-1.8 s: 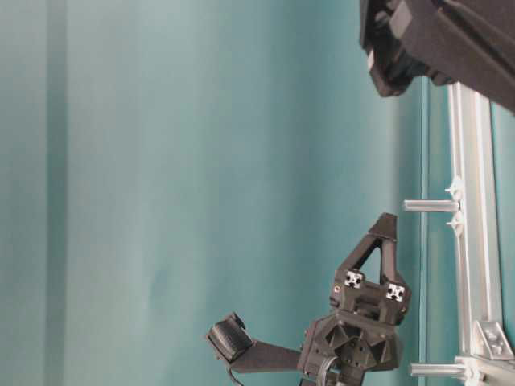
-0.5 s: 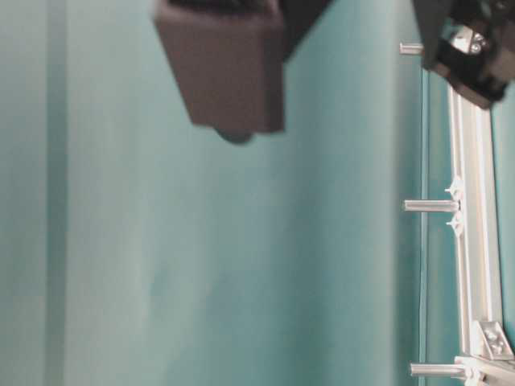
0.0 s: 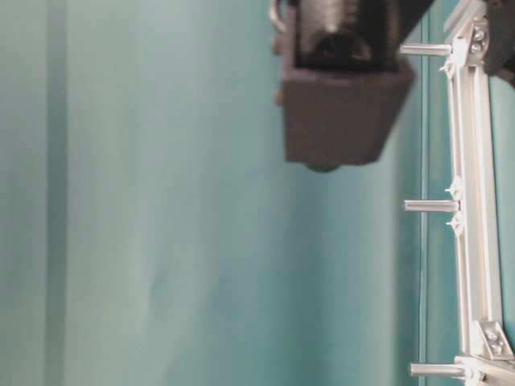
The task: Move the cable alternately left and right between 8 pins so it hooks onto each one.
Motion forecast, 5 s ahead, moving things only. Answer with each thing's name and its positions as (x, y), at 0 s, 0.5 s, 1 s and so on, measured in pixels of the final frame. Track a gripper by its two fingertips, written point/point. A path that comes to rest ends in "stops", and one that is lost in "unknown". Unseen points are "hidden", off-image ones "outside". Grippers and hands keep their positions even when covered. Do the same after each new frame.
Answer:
white flat cable: hidden hidden hidden hidden (505, 85) (508, 165) hidden hidden hidden hidden hidden
robot's right gripper: outside outside outside outside outside outside (504, 236)/(498, 225) outside outside outside outside

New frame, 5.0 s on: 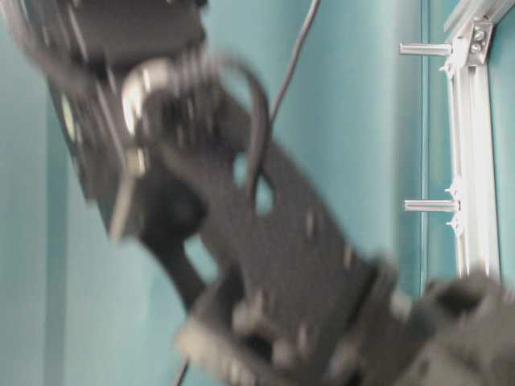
white flat cable: hidden hidden hidden (509, 372) (497, 338) (481, 318) (464, 375) hidden hidden hidden (431, 374)
robot's right gripper: outside outside outside outside (509, 307)/(504, 290) (461, 322)/(457, 308) outside outside outside outside (413, 378)/(412, 366)

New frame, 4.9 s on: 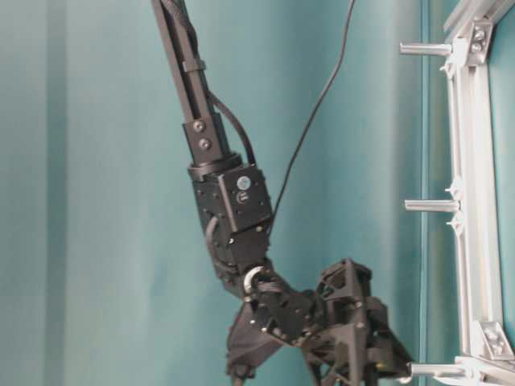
white flat cable: (430, 376) (432, 359) (440, 347) (452, 346) (458, 343) (463, 313) (462, 272) (450, 238) (439, 210) (431, 199) (424, 200)
robot's right gripper: (407, 380)/(406, 367) (413, 374)/(411, 361) (425, 322)/(425, 309) (461, 341)/(459, 326) (473, 322)/(470, 307) (473, 261)/(470, 248) (471, 169)/(468, 159) (440, 117)/(435, 108) (412, 46)/(408, 38) (390, 33)/(385, 26) outside

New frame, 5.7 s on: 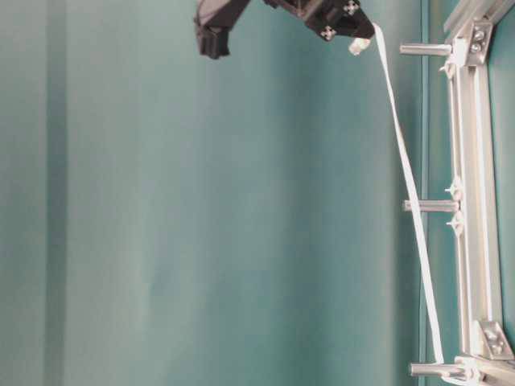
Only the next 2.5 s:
white flat cable: (414, 201) (423, 199) (432, 196) (436, 199) stops
robot's right gripper: (375, 29)/(370, 23) (419, 10)/(415, 4) (431, 0)/outside (432, 17)/(438, 4) (447, 22)/(452, 9) (450, 34)/outside

